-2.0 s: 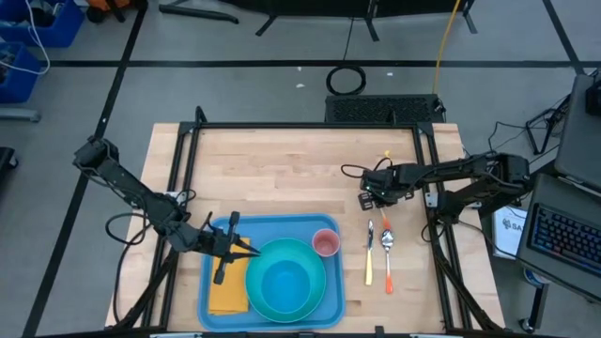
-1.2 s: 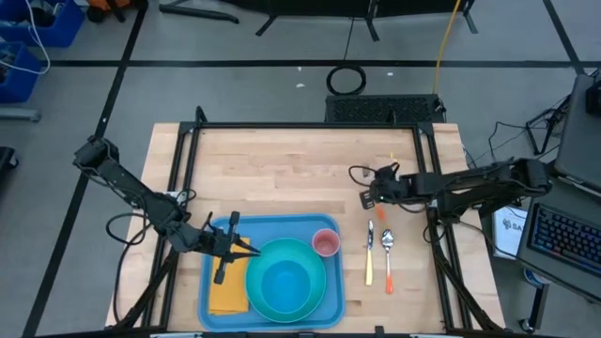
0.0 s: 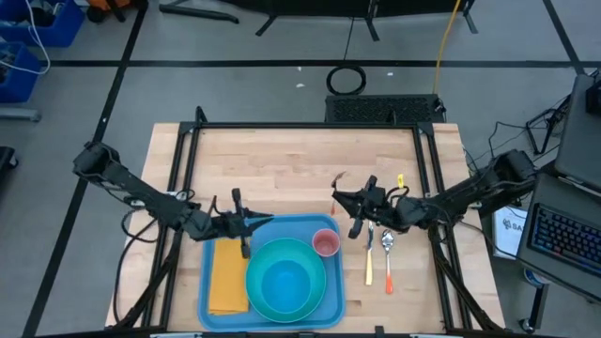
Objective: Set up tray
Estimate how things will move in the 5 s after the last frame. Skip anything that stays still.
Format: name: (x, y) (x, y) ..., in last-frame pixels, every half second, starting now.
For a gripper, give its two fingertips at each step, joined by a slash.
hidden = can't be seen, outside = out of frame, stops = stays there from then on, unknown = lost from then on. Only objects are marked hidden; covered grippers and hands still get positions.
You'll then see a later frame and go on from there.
fork with orange handle: (335, 192) (323, 203) (302, 214) (288, 211) (283, 210) (283, 215) (284, 223) (283, 229) (274, 227) (254, 213) (226, 210)
robot's left gripper: (274, 215)/(274, 217) (278, 207)/(282, 218) (278, 204)/(282, 217) (277, 204)/(282, 216) (276, 202)/(282, 214) (278, 205)/(280, 211) (282, 214)/(282, 215) (282, 220)/(282, 220) (278, 217)/(278, 217) (256, 213)/(256, 213) (237, 219)/(237, 219)
robot's right gripper: (333, 192)/(333, 192) (319, 204)/(319, 204) (296, 212)/(296, 212) (282, 206)/(282, 206) (280, 209)/(280, 209) (279, 211)/(279, 211) (278, 215)/(278, 215) (278, 222)/(279, 217) (276, 229)/(278, 219) (279, 233)/(282, 224) (279, 227)/(282, 218)

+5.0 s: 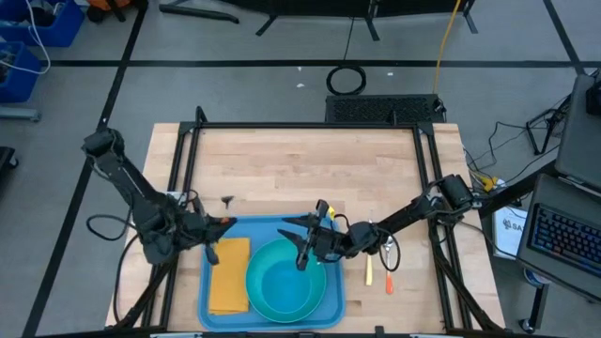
fork with orange handle: (226, 210) (215, 212) (210, 219) (211, 227) (212, 227) (213, 228) (217, 228) (219, 228) (222, 227) stops
robot's left gripper: (237, 219)/(237, 219) (228, 232)/(228, 232) (225, 242)/(225, 242) (226, 249)/(226, 249) (226, 249)/(226, 249) (227, 249)/(227, 249) (231, 248)/(231, 248) (233, 247)/(233, 247) (234, 246)/(234, 246) (235, 246)/(235, 246) (235, 251)/(236, 253)
robot's right gripper: (279, 227)/(282, 218) (275, 217)/(276, 207) (263, 214)/(263, 204) (250, 212)/(249, 197) (226, 211)/(225, 196) (221, 208)/(219, 192) (219, 209)/(218, 193) (219, 209)/(218, 193) (220, 208)/(219, 195) (220, 201)/(220, 200) (221, 194)/(221, 194)

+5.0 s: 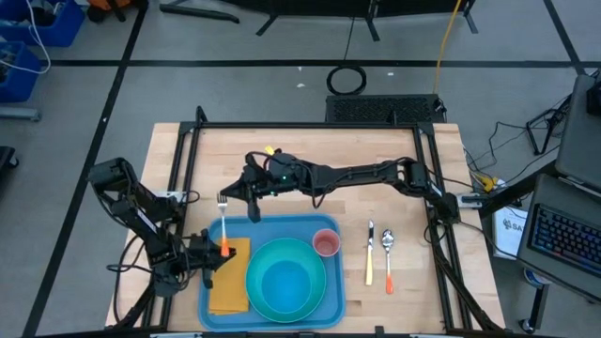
fork with orange handle: (224, 224) (227, 230) (227, 242) (227, 252) (226, 261) (224, 266) (220, 270) (216, 273) stops
robot's left gripper: (235, 251)/(236, 254) (227, 253)/(227, 258) (219, 245)/(219, 251) (216, 233)/(217, 239) (213, 225)/(214, 232) stops
robot's right gripper: (221, 193)/(221, 193) (224, 194)/(224, 194) (226, 208)/(226, 208) (227, 215)/(227, 215) (227, 224)/(227, 224) (226, 226)/(226, 226) (217, 234)/(217, 234) stops

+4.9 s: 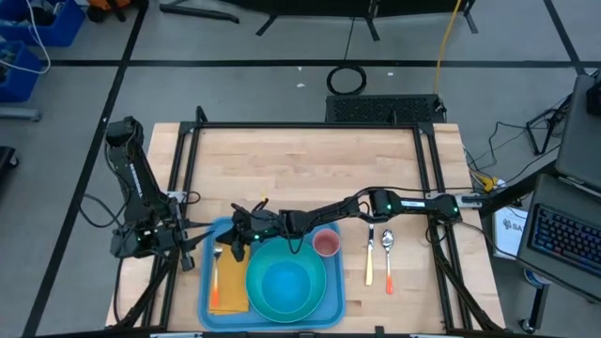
robot's right gripper: (216, 238)/(216, 238) (217, 240)/(217, 240) (217, 240)/(217, 240) (217, 240)/(217, 240) (217, 241)/(217, 240) (217, 242)/(217, 242) (218, 243)/(218, 242) (217, 245)/(218, 240) (211, 253)/(211, 247) (229, 229)/(230, 222) (290, 206)/(294, 200)

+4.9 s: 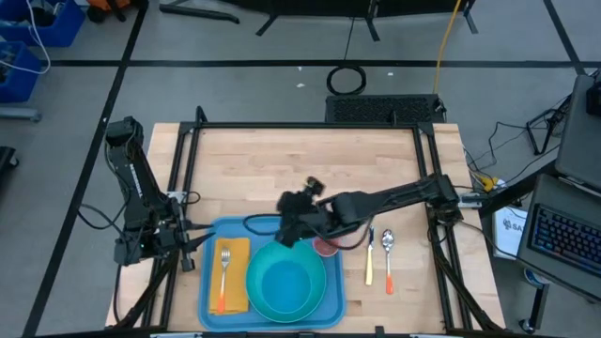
spoon with orange handle: (388, 260) (388, 260) (388, 260) (388, 260) (388, 260) (388, 260) (388, 260) (387, 260) (380, 250) (371, 236) (351, 222)
robot's right gripper: (279, 207)/(283, 201) (329, 212)/(334, 208) (361, 227)/(367, 224) (378, 244)/(384, 243) (385, 252)/(391, 251) (384, 255)/(389, 255) (384, 256)/(387, 255) (384, 252)/(385, 252) (377, 240)/(377, 240) (371, 228)/(371, 228) (351, 213)/(351, 213)

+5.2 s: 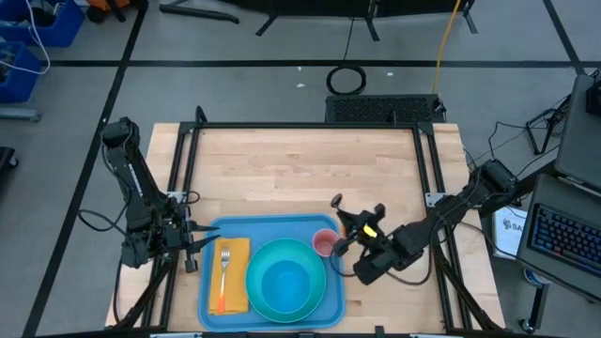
spoon with orange handle: (341, 216) (316, 205) (297, 208) (271, 212) (272, 211) (270, 208) (265, 206) (255, 206) stops
robot's left gripper: (219, 229)/(220, 235) (224, 221)/(225, 227) (235, 210)/(237, 215) (250, 214)/(252, 220) (260, 209)/(262, 215) (264, 211)/(265, 217) (262, 203)/(265, 209) (257, 198)/(261, 204) stops
robot's right gripper: (338, 210)/(338, 210) (315, 201)/(315, 201) (295, 206)/(295, 206) (271, 210)/(271, 210) (270, 210)/(270, 210) (270, 206)/(270, 206) (259, 201)/(259, 201) (255, 201)/(255, 201) stops

